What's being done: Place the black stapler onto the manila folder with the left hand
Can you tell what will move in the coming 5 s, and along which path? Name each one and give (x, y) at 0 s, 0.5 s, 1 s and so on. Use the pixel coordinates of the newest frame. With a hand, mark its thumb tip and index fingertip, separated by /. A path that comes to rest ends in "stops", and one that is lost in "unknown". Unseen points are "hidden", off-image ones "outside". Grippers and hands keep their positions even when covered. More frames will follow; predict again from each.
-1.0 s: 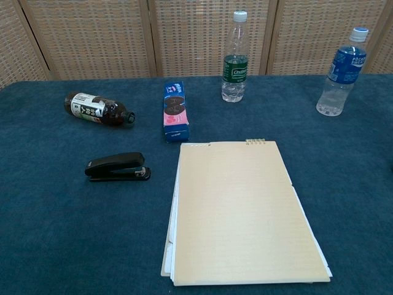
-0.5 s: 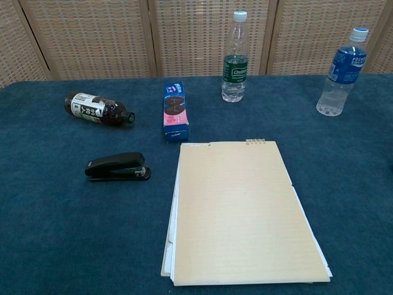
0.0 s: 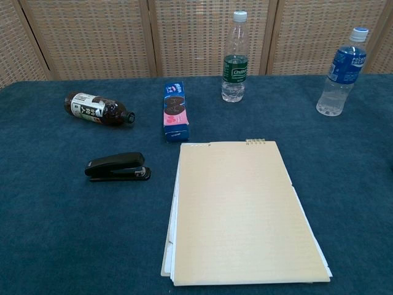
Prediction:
black stapler: (117, 167) (117, 167) (117, 167) (117, 167) (117, 167) (128, 159) (154, 140) (207, 155) (223, 187) (221, 195) (221, 195)
left robot hand: outside outside (23, 162)/(39, 125) (64, 166)/(74, 143) (100, 171)/(101, 150) (126, 168)/(127, 148) (156, 147)/(154, 128) (209, 163)/(209, 144) (227, 194)/(226, 175) (222, 196)/(241, 147) (165, 178)/(186, 107)

